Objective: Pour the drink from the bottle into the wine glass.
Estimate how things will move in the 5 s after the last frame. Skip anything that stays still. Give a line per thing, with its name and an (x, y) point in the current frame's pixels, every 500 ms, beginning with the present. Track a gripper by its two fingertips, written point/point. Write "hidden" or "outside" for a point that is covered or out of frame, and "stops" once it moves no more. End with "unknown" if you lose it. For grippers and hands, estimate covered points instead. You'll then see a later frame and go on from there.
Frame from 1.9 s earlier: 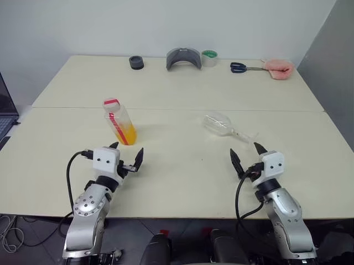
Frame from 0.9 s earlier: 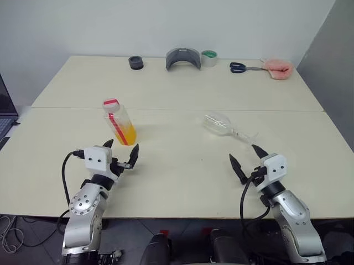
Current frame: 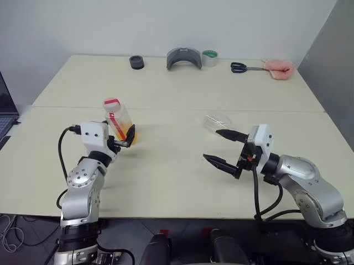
clear bottle with orange drink: (121, 124) (121, 124) (121, 124) (121, 124) (147, 128) (188, 132) (196, 139) (200, 142) (202, 143) stops
bottle cap with red stripe: (111, 104) (111, 104) (111, 104) (112, 104) (140, 107) (187, 111) (197, 121) (201, 124) (204, 125) (205, 123) (205, 122)
left gripper: (107, 120)/(134, 124) (107, 110)/(137, 112) (107, 109)/(136, 111) (113, 110)/(128, 112) (140, 112)/(156, 117) (191, 115)/(201, 128) (201, 125)/(209, 139) (205, 127)/(212, 142) (209, 128)/(215, 143) stops
right gripper: (203, 154)/(215, 131) (202, 153)/(212, 129) (202, 151)/(213, 128) (203, 151)/(213, 127) (205, 141)/(218, 116) (197, 131)/(215, 109) (189, 127)/(208, 108) (188, 128)/(203, 110) (193, 131)/(199, 115) (194, 129)/(208, 112) (191, 121)/(214, 105)

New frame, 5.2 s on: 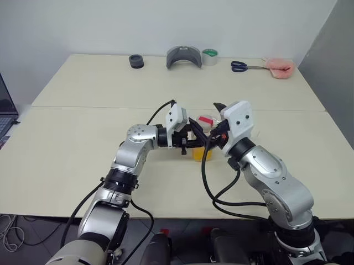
right gripper: (189, 117)/(213, 103) (193, 121)/(203, 111) (198, 128)/(208, 110) (197, 123)/(217, 103) (189, 121)/(211, 106) (189, 117)/(204, 106) (190, 120)/(200, 108) (191, 122)/(203, 103) (190, 121)/(208, 98) (193, 119)/(212, 98) (197, 120)/(216, 98)

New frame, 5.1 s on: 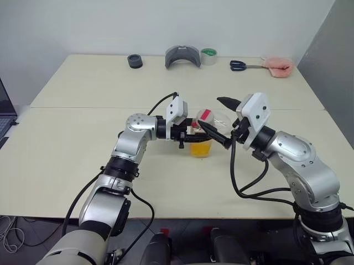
right gripper: (197, 120)/(216, 98) (204, 122)/(224, 100) (201, 125)/(219, 102) (192, 124)/(210, 100) (192, 121)/(210, 98) (195, 119)/(214, 98) (197, 121)/(216, 100) (198, 122)/(217, 101) (199, 122)/(218, 101) (201, 123)/(219, 102) (200, 126)/(218, 104)

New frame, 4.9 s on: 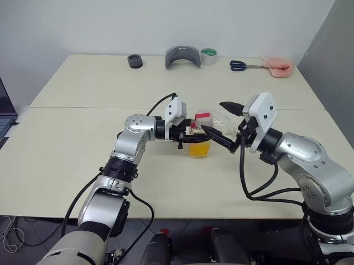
clear bottle with orange drink: (201, 136) (201, 136) (202, 136) (202, 138) (201, 138) (200, 138) (197, 136) (172, 114) (139, 108) (113, 106) (110, 107)
bottle cap with red stripe: (204, 118) (203, 118) (204, 118) (204, 119) (219, 118) (245, 114) (283, 162) (274, 163) stops
left gripper: (207, 122)/(213, 137) (208, 122)/(213, 138) (208, 123)/(214, 138) (208, 124)/(214, 139) (207, 125)/(213, 140) (207, 125)/(213, 140) (204, 123)/(210, 137) (174, 101)/(184, 112) (134, 94)/(149, 100) (103, 94)/(121, 96) (97, 99)/(125, 103)
right gripper: (201, 125)/(219, 103) (196, 127)/(212, 105) (191, 128)/(206, 105) (192, 122)/(200, 109) (207, 120)/(216, 108) (233, 115)/(243, 105) (267, 160)/(284, 155) (261, 151)/(283, 140) (210, 140)/(228, 123) (160, 133)/(175, 109) (155, 130)/(170, 107)

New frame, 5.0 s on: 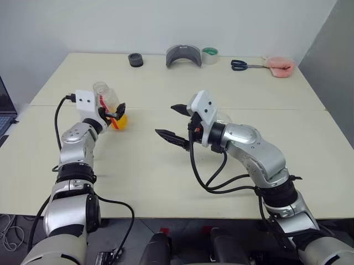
clear bottle with orange drink: (110, 107) (107, 107) (108, 107) (108, 108) (106, 108) (104, 109) (105, 108) (106, 108) (107, 109) (108, 110) (103, 112)
bottle cap with red stripe: (273, 161) (270, 160) (270, 160) (270, 161) (268, 161) (267, 161) (268, 161) (268, 162) (269, 162) (268, 164) (266, 162)
clear wine glass: (227, 126) (225, 125) (225, 126) (225, 126) (223, 125) (223, 120) (220, 97) (224, 109) (228, 120) (227, 126) (210, 113)
left gripper: (97, 99)/(125, 103) (98, 117)/(124, 121) (134, 124)/(152, 136) (163, 125)/(177, 144) (176, 125)/(189, 144) (176, 126)/(188, 146) (173, 129)/(185, 147) (171, 130)/(183, 149) (169, 132)/(180, 150) (165, 134)/(177, 151) (159, 134)/(171, 151)
right gripper: (155, 130)/(170, 107) (169, 140)/(184, 119) (203, 142)/(218, 122) (226, 141)/(239, 123) (228, 137)/(238, 119) (227, 131)/(235, 121) (221, 110)/(226, 109) (221, 121)/(227, 119) (222, 131)/(229, 129) (218, 135)/(226, 134) (200, 121)/(207, 120)

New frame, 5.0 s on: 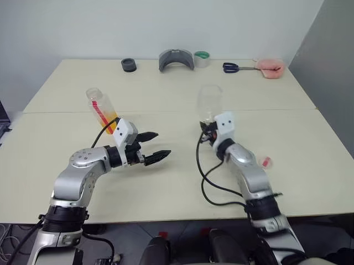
clear bottle with orange drink: (103, 112) (106, 110) (105, 111) (105, 111) (105, 111) (105, 111) (109, 110) stops
clear wine glass: (210, 113) (186, 114) (183, 115) (183, 115) (183, 115) (184, 115) (186, 115) stops
left gripper: (159, 134)/(171, 151) (145, 130)/(161, 145) (145, 120)/(161, 136) (145, 116)/(162, 132) (145, 114)/(163, 130) (138, 121)/(157, 135) (107, 140)/(134, 142) (100, 124)/(128, 126) (95, 116)/(123, 118) (93, 108)/(120, 111) (92, 104)/(120, 107)
right gripper: (200, 121)/(207, 120) (179, 123)/(186, 120) (172, 124)/(186, 118) (171, 126)/(187, 113) (180, 132)/(196, 121) (190, 148)/(205, 133) (189, 163)/(201, 140) (185, 166)/(196, 141) (183, 166)/(194, 140) (180, 165)/(190, 137) (178, 165)/(188, 137)

